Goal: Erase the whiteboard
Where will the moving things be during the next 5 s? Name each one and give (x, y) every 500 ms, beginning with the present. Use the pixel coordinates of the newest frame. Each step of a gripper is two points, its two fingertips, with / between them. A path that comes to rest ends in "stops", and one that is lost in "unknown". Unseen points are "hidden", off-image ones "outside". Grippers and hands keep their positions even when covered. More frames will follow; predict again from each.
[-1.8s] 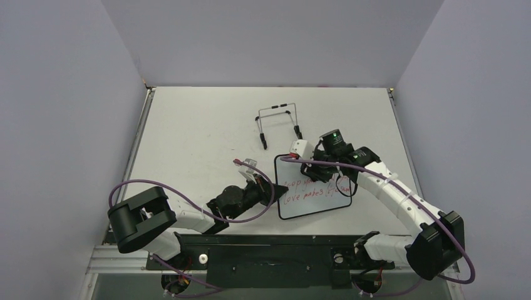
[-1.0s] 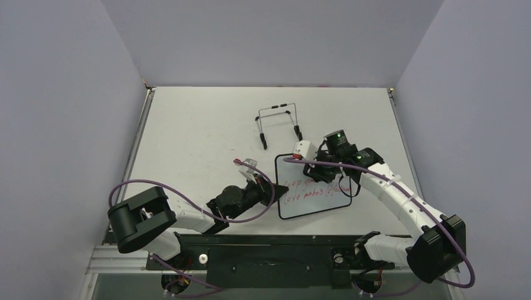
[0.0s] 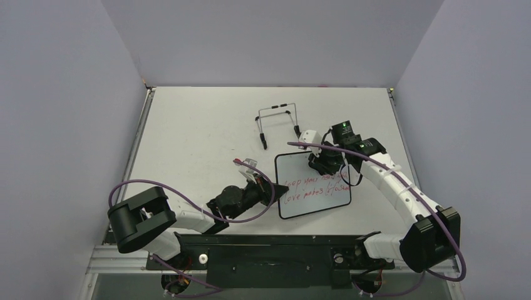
blue eraser: (322, 166) (316, 176) (317, 171) (323, 166) (324, 172) (324, 170) (326, 163) (322, 168) (324, 166) (329, 161) (337, 157)
robot's right gripper: (320, 169)/(321, 166) (313, 179)/(314, 176) (314, 169)/(315, 166) (322, 172)/(323, 169) (318, 178)/(319, 175) (322, 170)/(323, 167) (326, 169)/(327, 167) (319, 168)/(321, 165) (327, 166)/(329, 163) (328, 165)/(330, 163) (336, 161)/(338, 159)

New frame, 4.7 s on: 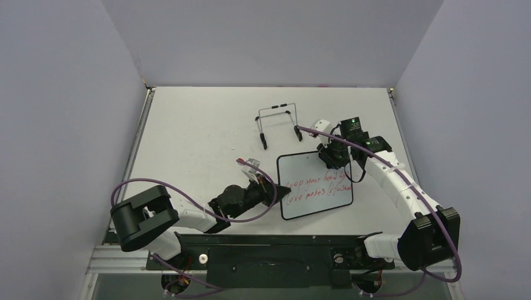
whiteboard with red writing: (315, 184) (321, 192) (319, 189) (314, 181) (309, 173) stops
blue eraser: (331, 159) (335, 161) (320, 170) (329, 154) (329, 156) (328, 155) (328, 155) (330, 156) (332, 148) (329, 161) (335, 152)
robot's left gripper: (290, 189)/(290, 189) (294, 196)/(294, 196) (291, 193)/(291, 193) (287, 184)/(287, 184) (286, 177)/(286, 177) stops
robot's right gripper: (328, 162)/(331, 160) (336, 160)/(338, 158) (307, 178)/(308, 175) (331, 150)/(333, 148) (326, 163)/(328, 161) (318, 151)/(320, 150) (320, 164)/(322, 162) (329, 158)/(331, 157) (334, 147)/(337, 146) (329, 166)/(331, 164) (335, 154)/(337, 153)

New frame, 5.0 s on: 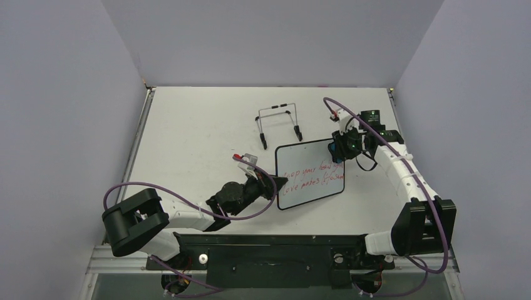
blue eraser: (335, 152) (334, 153) (331, 162) (331, 163) (334, 157) (332, 152) (322, 152) (331, 149) (330, 149) (333, 152) (333, 153)
robot's right gripper: (334, 156)/(337, 154) (331, 165)/(333, 163) (331, 165)/(333, 163) (336, 154)/(338, 153) (323, 166)/(325, 164) (332, 154)/(335, 153) (323, 151)/(326, 150) (321, 160)/(323, 158) (333, 149)/(335, 148) (327, 155)/(330, 154) (332, 158)/(334, 157)

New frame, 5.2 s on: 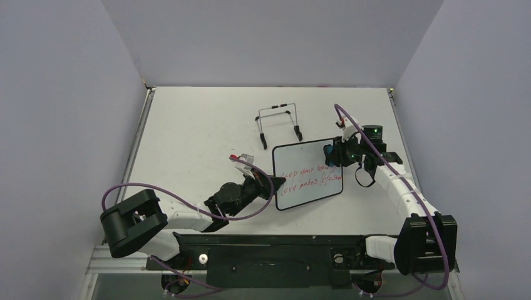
blue eraser: (329, 155) (330, 154) (330, 155) (328, 156) (326, 157) (330, 156) (328, 154) (330, 152) (333, 148) (335, 153) (337, 148)

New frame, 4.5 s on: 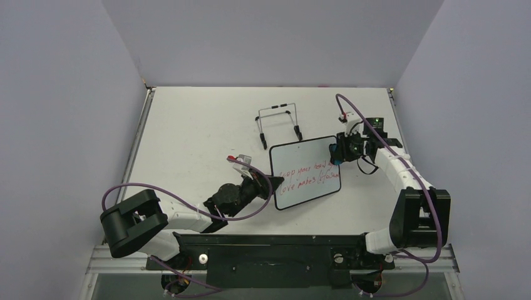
blue eraser: (335, 154) (338, 148) (334, 155) (312, 150) (304, 152) (335, 149) (304, 154) (325, 149) (318, 150) (302, 153) (301, 150)
robot's right gripper: (333, 157)/(335, 156) (336, 151)/(339, 150) (332, 158)/(335, 157) (311, 154)/(313, 152) (303, 156)/(305, 155) (334, 152)/(337, 151) (301, 159)/(303, 157) (334, 148)/(336, 147) (314, 158)/(316, 156) (303, 156)/(305, 154) (304, 151)/(306, 149)

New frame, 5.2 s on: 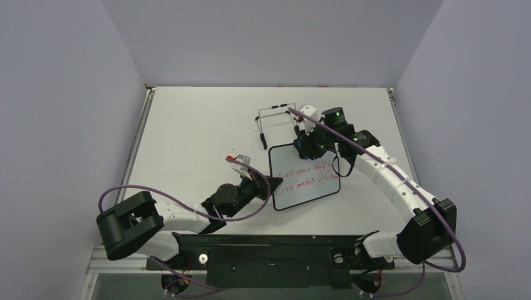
whiteboard with red writing: (304, 173) (304, 172) (304, 172) (304, 173) (303, 171) (299, 164) (298, 158) (297, 156) (298, 162) stops
blue eraser: (301, 148) (301, 154) (335, 151) (320, 151) (316, 152) (322, 155) (343, 177) (361, 197) stops
robot's left gripper: (282, 178)/(282, 178) (282, 178)/(282, 178) (281, 178)/(281, 178) (281, 179)/(281, 179) (282, 179)/(282, 179) (278, 170)/(278, 170) (272, 146)/(272, 146) (272, 160)/(272, 160) (272, 171)/(272, 171) (272, 173)/(272, 173) (272, 176)/(272, 177)
robot's right gripper: (301, 152)/(303, 150) (302, 158)/(304, 156) (334, 155)/(337, 154) (301, 162)/(302, 160) (305, 162)/(307, 160) (319, 158)/(321, 156) (355, 184)/(357, 183) (357, 201)/(362, 197) (352, 179)/(358, 162) (316, 155)/(312, 136) (314, 155)/(314, 155)

